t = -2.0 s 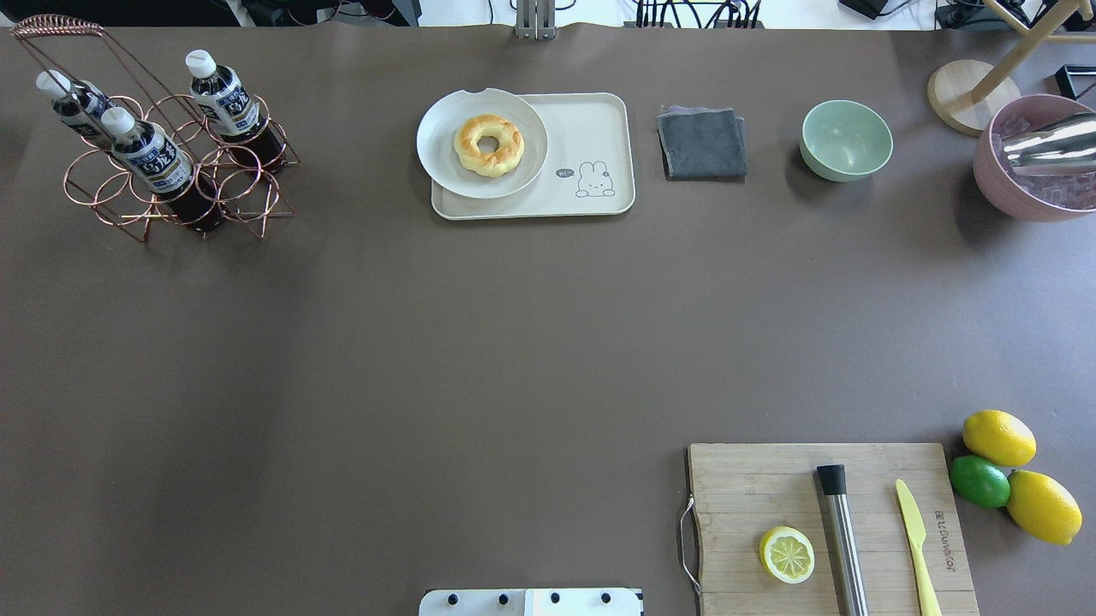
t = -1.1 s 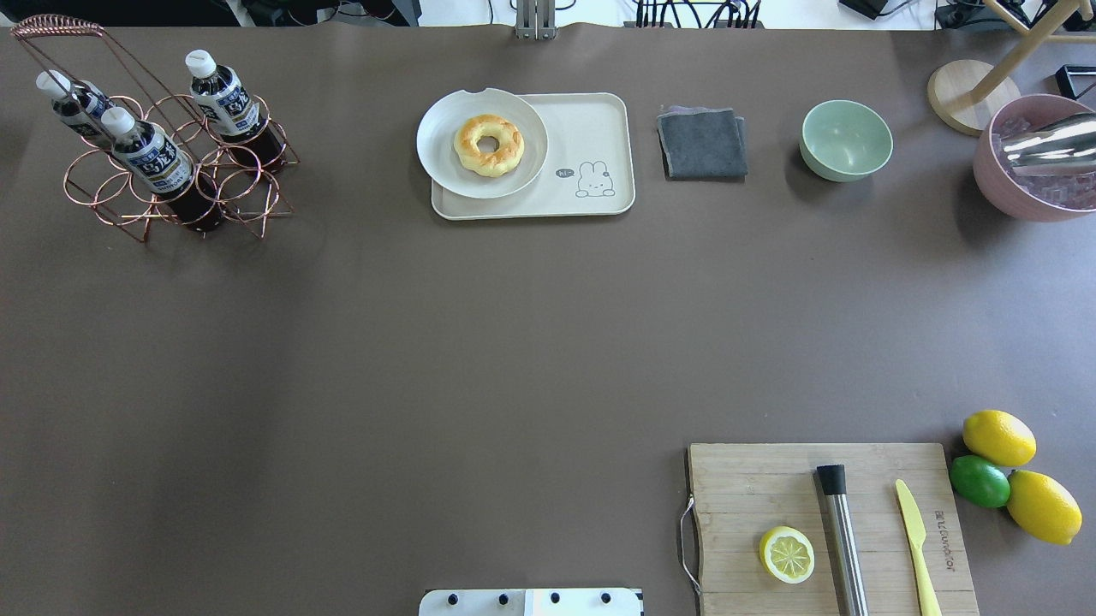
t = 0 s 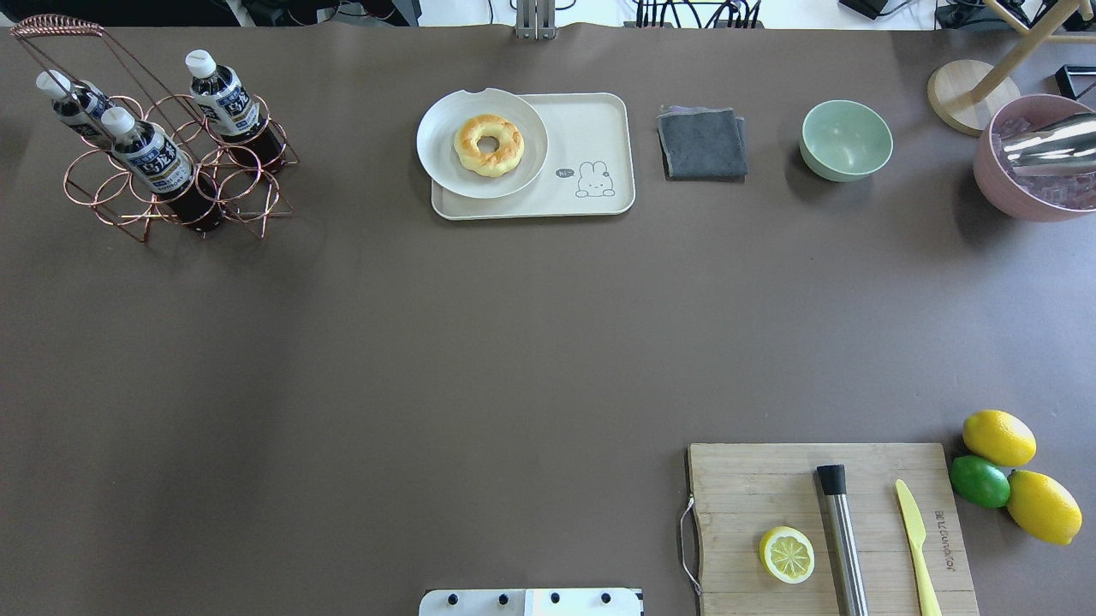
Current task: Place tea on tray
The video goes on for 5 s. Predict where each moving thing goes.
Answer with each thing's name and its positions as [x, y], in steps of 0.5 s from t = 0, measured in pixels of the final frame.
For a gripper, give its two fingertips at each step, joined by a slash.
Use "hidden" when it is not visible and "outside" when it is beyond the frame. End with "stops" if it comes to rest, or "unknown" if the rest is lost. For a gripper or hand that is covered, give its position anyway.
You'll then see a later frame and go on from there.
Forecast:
robot's left gripper: outside outside outside outside outside outside outside outside [18, 152]/[92, 159] [51, 135]/[127, 146] [66, 118]/[137, 129]

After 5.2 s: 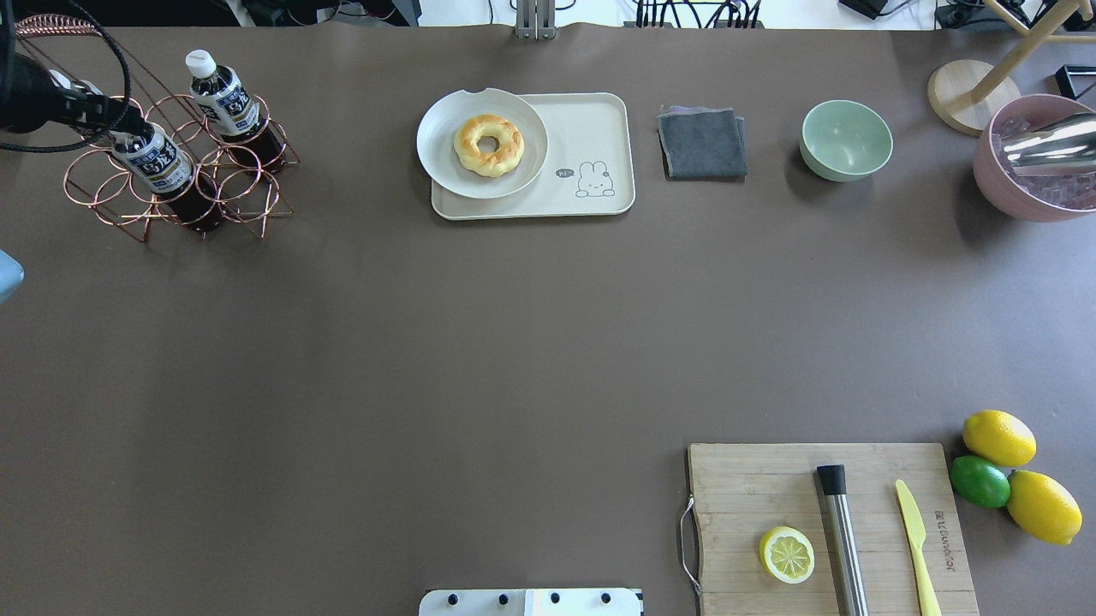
tea bottle with white cap: [166, 173] [166, 173] [166, 173] [166, 173] [164, 173] [154, 169] [143, 151] [116, 132] [68, 118] [93, 169] [179, 210]
robot's left gripper: [78, 115]/[141, 125] [101, 107]/[150, 115] [101, 109]/[150, 118] [105, 114]/[144, 120] [105, 121]/[130, 125] [88, 113]/[112, 117] [71, 82]/[96, 85] [19, 46]/[47, 51] outside outside/[13, 102] [90, 134]/[119, 142]

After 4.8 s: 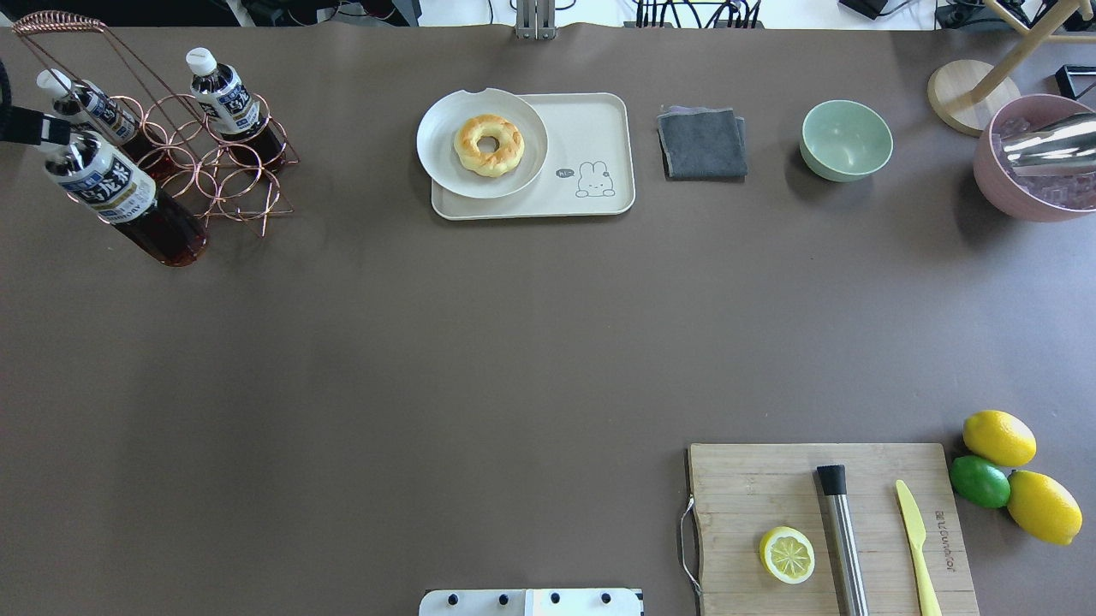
tea bottle with white cap: [127, 197] [252, 229] [350, 256] [446, 282] hidden hidden hidden hidden hidden hidden [529, 327]
robot's left gripper: [38, 122]/[65, 130] [183, 152]/[215, 158] [379, 195]/[411, 198] [464, 227]/[495, 230] [498, 259]/[528, 262] [507, 279]/[536, 283] [518, 288]/[546, 292] [518, 288]/[546, 292] [515, 289]/[545, 293] [489, 277]/[572, 288] [421, 195]/[508, 204]

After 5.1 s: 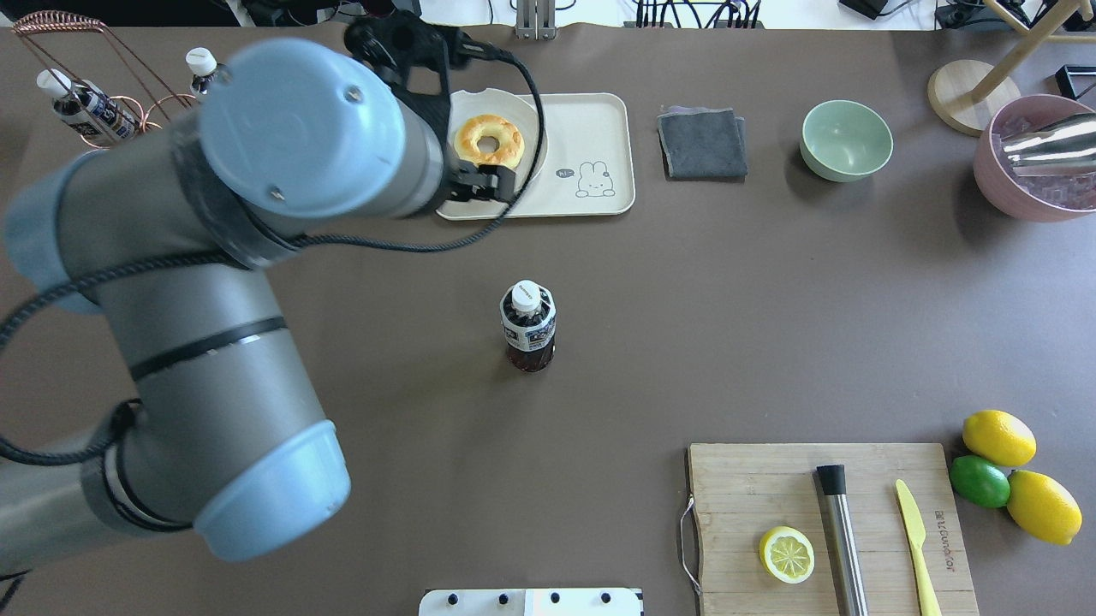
robot's left gripper: [402, 181]/[490, 191] [129, 67]/[227, 88] outside outside outside outside outside outside outside stops
robot's right gripper: outside outside [905, 129]/[982, 144] [721, 178]/[800, 190] [595, 217]/[684, 231] [538, 254]/[628, 266] [489, 275]/[575, 287] [495, 290]/[571, 295] [492, 297]/[561, 299] [488, 294]/[548, 296] [496, 281]/[554, 283]

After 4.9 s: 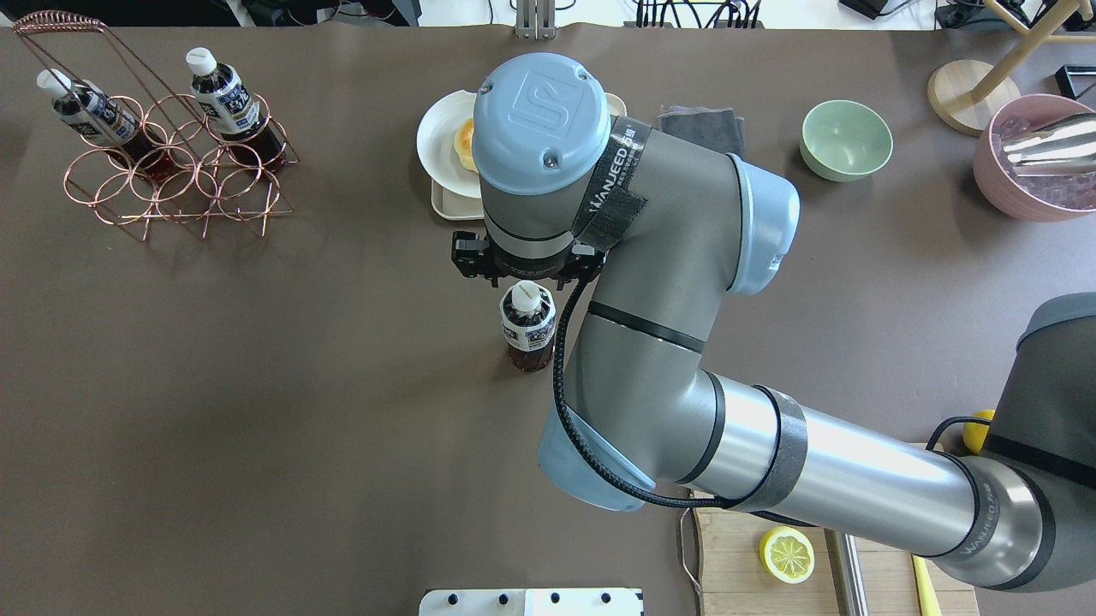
tea bottle with white cap: [529, 327] [529, 327] [529, 327] [529, 327] [529, 327] [529, 322] [560, 248] [614, 151] [633, 98] [625, 77] [594, 106]
robot's right gripper: [495, 282]/[553, 284] [499, 280]/[556, 282] [497, 287]/[554, 289] [501, 290]/[552, 292] [507, 294]/[544, 295] [512, 291]/[540, 292] [532, 215]/[562, 218] [611, 83]/[641, 85] [628, 7]/[655, 10] [597, 35]/[622, 37] [581, 60]/[605, 62]

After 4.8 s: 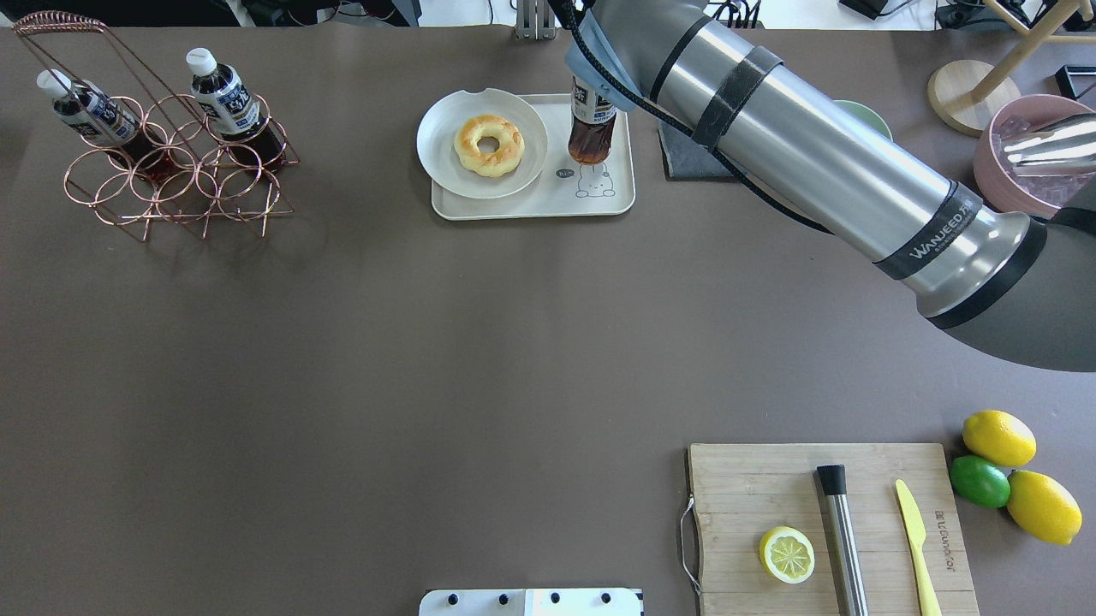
robot's right gripper: [580, 57]/[604, 59] [584, 59]/[608, 61] [589, 63]/[613, 65] [576, 57]/[625, 60] [567, 5]/[642, 14] outside/[721, 0] [895, 36]/[986, 9] outside outside outside outside

